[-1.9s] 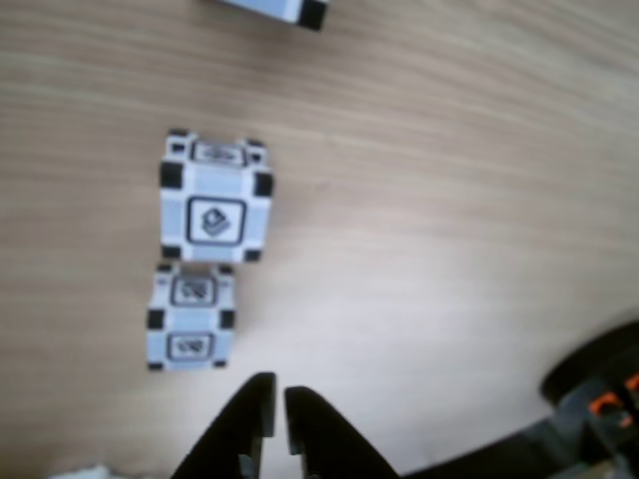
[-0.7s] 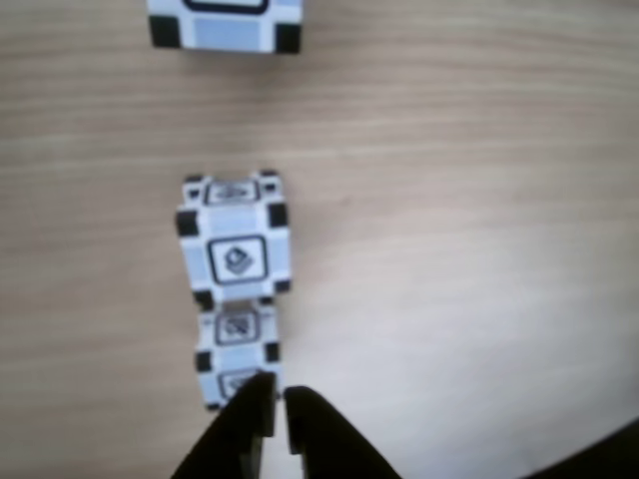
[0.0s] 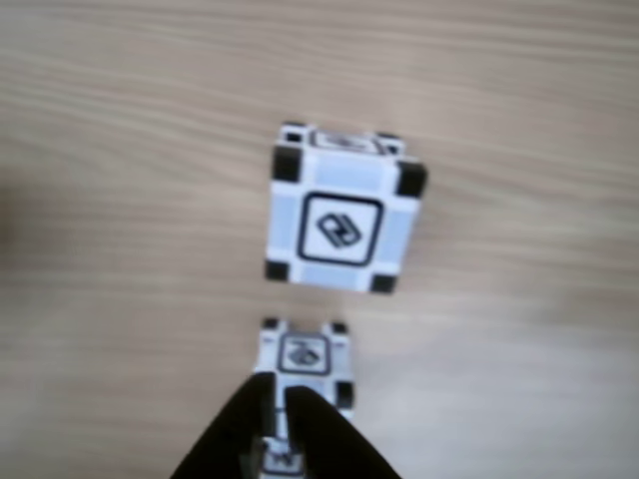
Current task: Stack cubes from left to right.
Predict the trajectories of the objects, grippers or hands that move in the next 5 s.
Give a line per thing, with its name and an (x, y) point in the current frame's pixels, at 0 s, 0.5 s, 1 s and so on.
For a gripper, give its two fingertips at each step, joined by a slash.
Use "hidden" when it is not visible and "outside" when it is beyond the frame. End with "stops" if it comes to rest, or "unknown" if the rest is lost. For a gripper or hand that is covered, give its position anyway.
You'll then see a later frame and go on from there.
white cube with paperclip symbol: (344, 208) (356, 213) (377, 220) (467, 220) (494, 284) (481, 324) (468, 364) (454, 404) (417, 413) (406, 401) (406, 401)
white cube with layered diamond symbol: (304, 384) (283, 385) (313, 400) (382, 425) (394, 449) hidden hidden hidden hidden hidden (290, 439)
black robot gripper: (266, 375)/(294, 389) (266, 375)/(469, 379) (266, 375)/(637, 434) (266, 375)/(637, 447) (266, 375)/(637, 447) (265, 375)/(633, 436) (265, 375)/(627, 425) (265, 375)/(621, 414) (262, 375)/(554, 396) (259, 375)/(527, 391) (259, 375)/(527, 391)

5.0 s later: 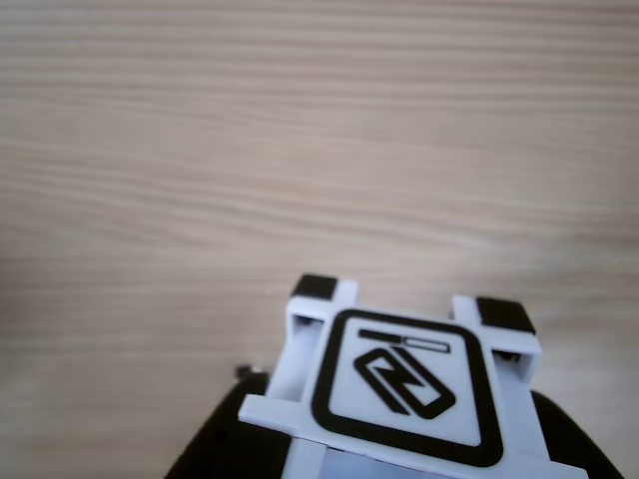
white cube with layered diamond symbol: (290, 439) (300, 342) (343, 165) (361, 38) (268, 16) (197, 15) (117, 14) (72, 21) (103, 39) (134, 57) (173, 71)

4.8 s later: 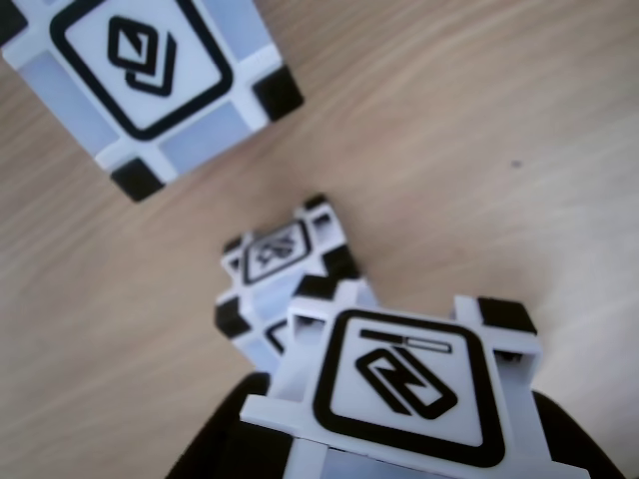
white cube with paperclip symbol: (408, 401) (409, 401) (410, 400) (410, 400) (410, 400) (413, 398) (425, 387) (437, 376) (432, 391) (423, 412) (369, 426)
white cube with layered diamond symbol: (153, 68) (204, 75) (249, 78) (274, 65) (301, 40) (309, 39) (319, 38) (328, 38) (354, 69) (384, 107) (365, 168)
black robot gripper: (261, 375)/(529, 391) (262, 375)/(530, 391) (263, 374)/(531, 390) (263, 374)/(531, 390) (263, 374)/(531, 390) (263, 374)/(540, 394) (264, 375)/(585, 416) (265, 375)/(630, 437) (266, 375)/(637, 444) stops

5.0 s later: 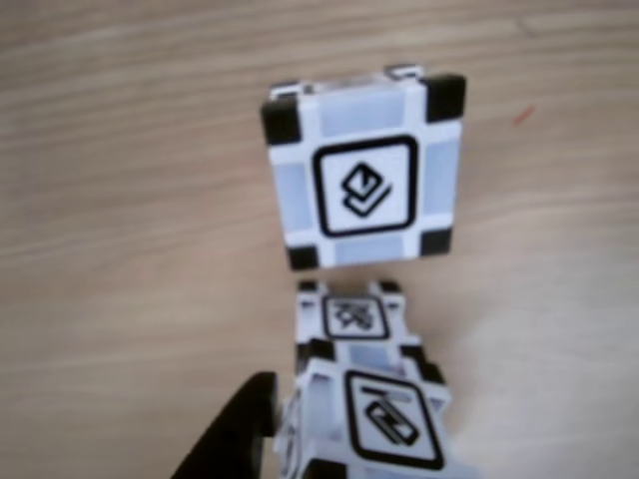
white cube with paperclip symbol: (369, 426) (374, 440) (379, 455) (383, 469) hidden hidden hidden hidden hidden hidden hidden
white cube with layered diamond symbol: (365, 168) (383, 210) (400, 252) (417, 294) (467, 364) (514, 399) (514, 389) (455, 377) (420, 364) (423, 354) (433, 373)
black robot gripper: (266, 375)/(637, 447) (266, 375)/(637, 447) (266, 375)/(637, 447) (266, 375)/(637, 447) (266, 375)/(637, 447) (266, 375)/(637, 447) (266, 375)/(637, 441) (264, 375)/(583, 412) (264, 375)/(542, 394) (264, 375)/(552, 396) (265, 375)/(607, 410)

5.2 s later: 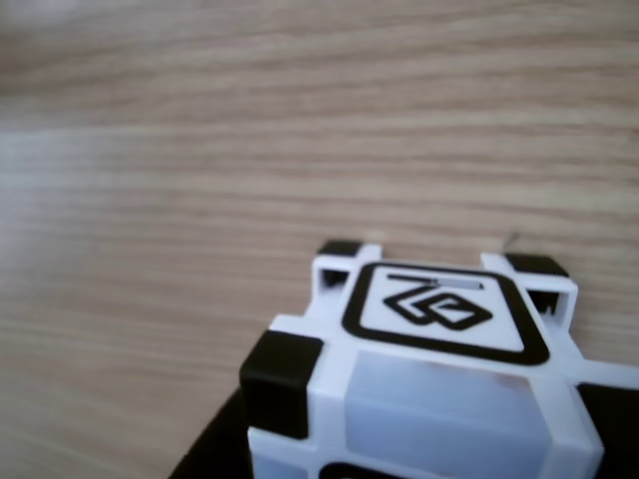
white cube with paperclip symbol: hidden hidden hidden hidden hidden (273, 409) (280, 359) (309, 269) (359, 206) (373, 182) (361, 196)
white cube with layered diamond symbol: (437, 383) (427, 398) (417, 390) stops
black robot gripper: (265, 375)/(614, 412) (264, 375)/(578, 401) (260, 375)/(531, 391) stops

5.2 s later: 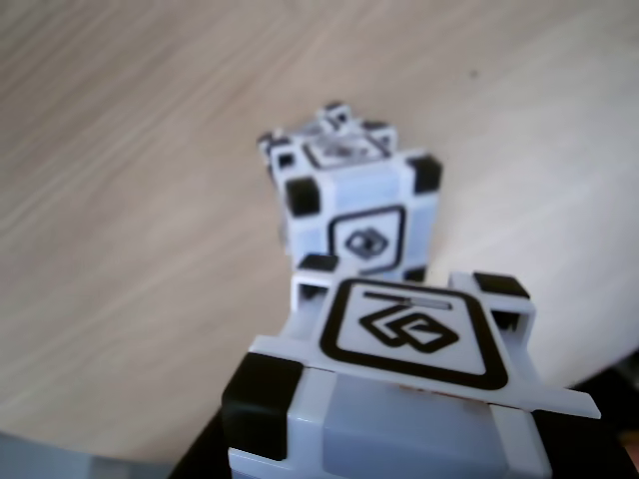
white cube with paperclip symbol: (355, 208) (352, 233) (370, 252) (374, 255) (371, 247) (363, 239) (358, 255) (379, 321) (420, 417) (335, 437) (309, 399)
white cube with layered diamond symbol: (418, 387) (418, 387) (418, 387) (420, 387) (421, 377) (419, 363) (406, 375) (409, 416) (453, 469) hidden (315, 459)
black robot gripper: (262, 375)/(531, 391) (262, 375)/(531, 391) (262, 375)/(531, 391) (263, 375)/(534, 392) (265, 375)/(564, 399) (266, 375)/(617, 417) (266, 375)/(637, 431) (266, 375)/(637, 433) (266, 375)/(587, 421) (266, 375)/(361, 380) (266, 375)/(296, 389)

